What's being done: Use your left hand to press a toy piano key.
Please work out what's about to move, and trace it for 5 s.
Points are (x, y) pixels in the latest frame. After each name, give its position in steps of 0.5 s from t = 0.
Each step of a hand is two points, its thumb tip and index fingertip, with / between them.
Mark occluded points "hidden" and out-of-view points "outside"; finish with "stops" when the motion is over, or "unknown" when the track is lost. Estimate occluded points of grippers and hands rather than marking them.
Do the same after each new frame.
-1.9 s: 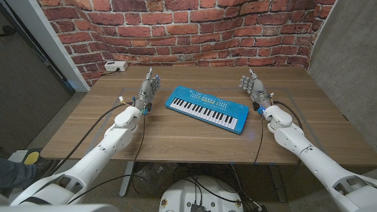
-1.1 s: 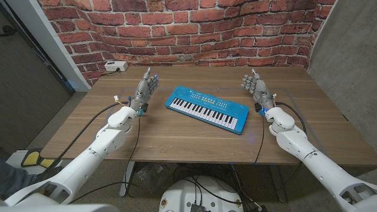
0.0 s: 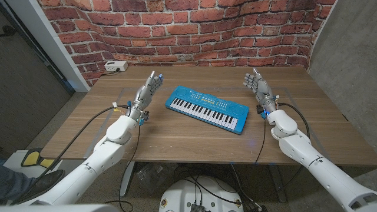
left robot hand: (154, 72)/(161, 75) (156, 74)/(164, 76) (161, 78)/(166, 78) (170, 83)/(169, 81) (178, 90)/(174, 84) (183, 94)/(176, 84) (188, 97)/(179, 90) (191, 100)/(182, 95) (196, 105)/(183, 97) (198, 107)/(184, 99) (200, 109)/(185, 100)
right robot hand: (254, 68)/(246, 74) (254, 69)/(246, 75) (254, 70)/(246, 76) (254, 71)/(246, 77) (254, 73)/(246, 79) (254, 73)/(246, 80) (253, 74)/(245, 80) stops

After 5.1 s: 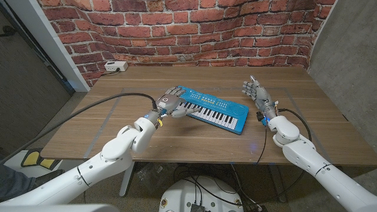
left robot hand: (200, 109)/(185, 101) (201, 112)/(187, 105) (202, 114)/(188, 108) (202, 114)/(189, 110) (203, 115)/(190, 112) (203, 116)/(191, 113) (204, 117)/(191, 114) (204, 117)/(192, 114) (203, 117)/(192, 114) (202, 115)/(191, 111) (202, 111)/(191, 106)

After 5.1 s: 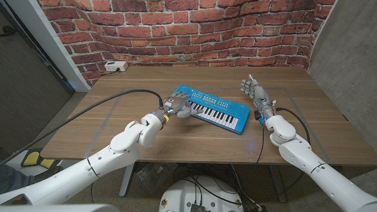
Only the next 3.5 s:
left robot hand: (203, 111)/(191, 104) (203, 108)/(191, 98) (202, 105)/(193, 91) (199, 97)/(190, 85) (193, 87)/(186, 79) (181, 79)/(179, 75) (169, 74)/(170, 75) (161, 72)/(165, 75)

